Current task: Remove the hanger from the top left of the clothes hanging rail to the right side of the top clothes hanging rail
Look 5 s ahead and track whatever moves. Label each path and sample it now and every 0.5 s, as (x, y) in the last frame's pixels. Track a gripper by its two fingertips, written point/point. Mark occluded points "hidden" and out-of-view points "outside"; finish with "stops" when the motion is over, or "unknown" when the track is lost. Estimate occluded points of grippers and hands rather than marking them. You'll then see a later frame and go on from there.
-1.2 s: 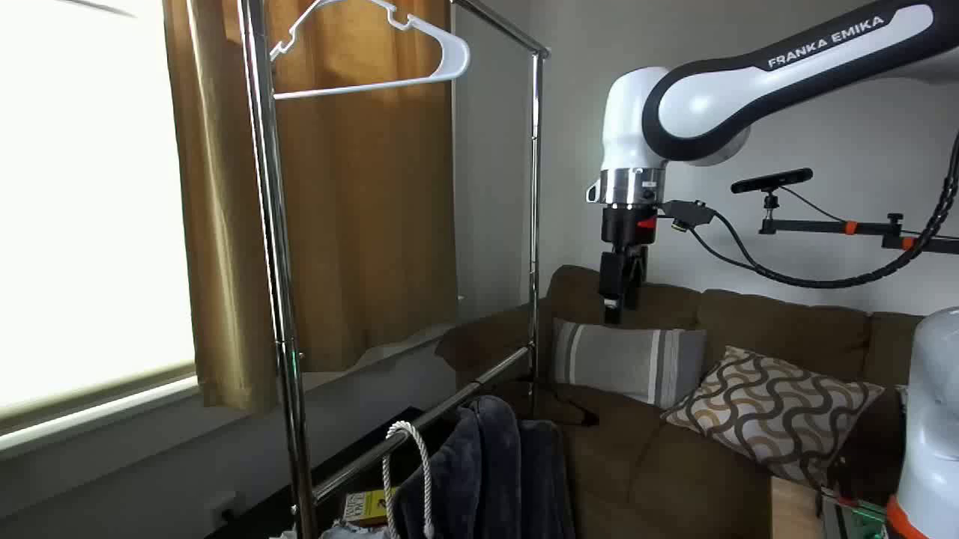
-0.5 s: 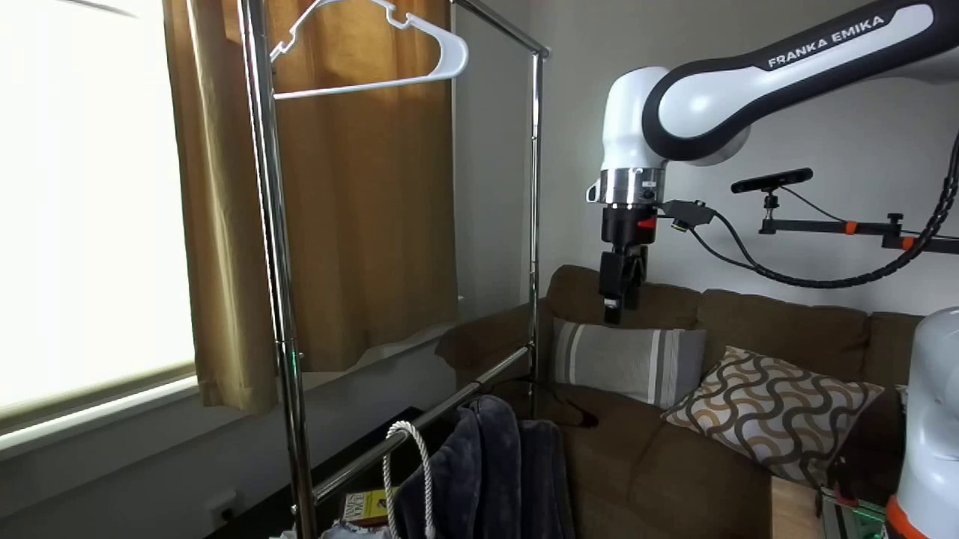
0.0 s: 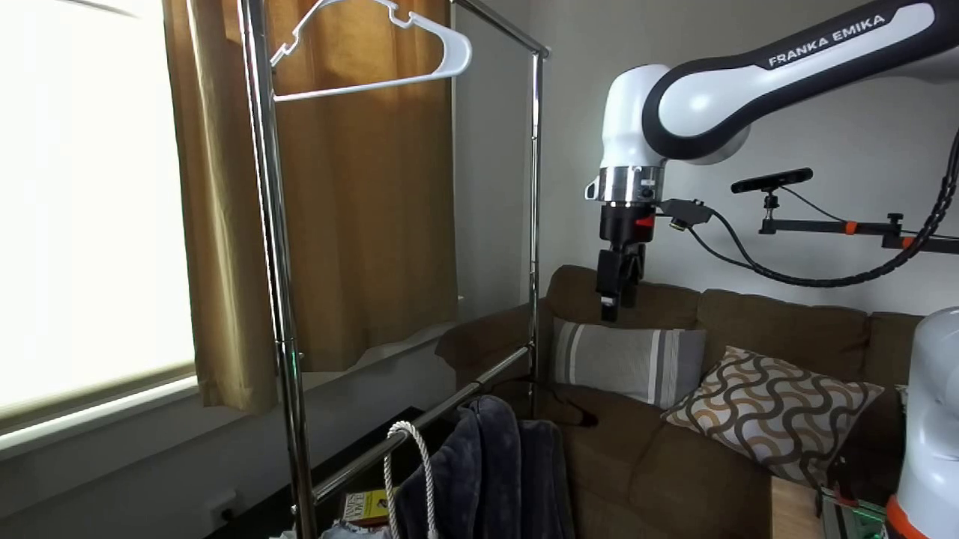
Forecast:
white plastic hanger: (361, 40) (359, 40) (359, 40) (358, 40) (358, 39) (360, 40) (363, 28) (376, 30) (406, 59) (465, 178) (519, 234)
gripper: (626, 309)/(609, 322) (564, 240)/(549, 251) (527, 132)/(517, 134) (498, 78)/(491, 68) (473, 60)/(447, 39) (447, 71)/(430, 64) (442, 67)/(440, 66) (456, 41)/(454, 40) (487, 100)/(485, 99) (538, 195)/(536, 196) (620, 314)/(618, 316)

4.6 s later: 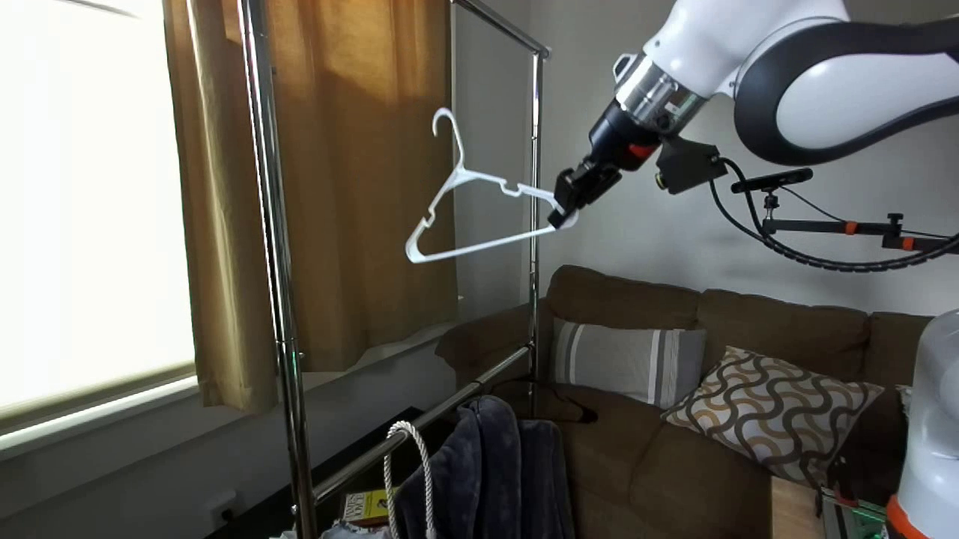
white plastic hanger: (477, 202) (530, 241) (583, 281) (614, 289) (601, 237) (604, 204) (590, 170) (587, 122) (582, 88) (565, 86) (551, 96)
gripper: (553, 221)/(551, 221) (635, 327)/(633, 329) (655, 328)/(653, 329) (668, 290)/(666, 291) (641, 225)/(638, 225) (649, 208)/(646, 208) (650, 182)/(649, 181) (642, 131)/(641, 130) (638, 103)/(636, 103) (618, 101)/(616, 101) (605, 109)/(604, 109)

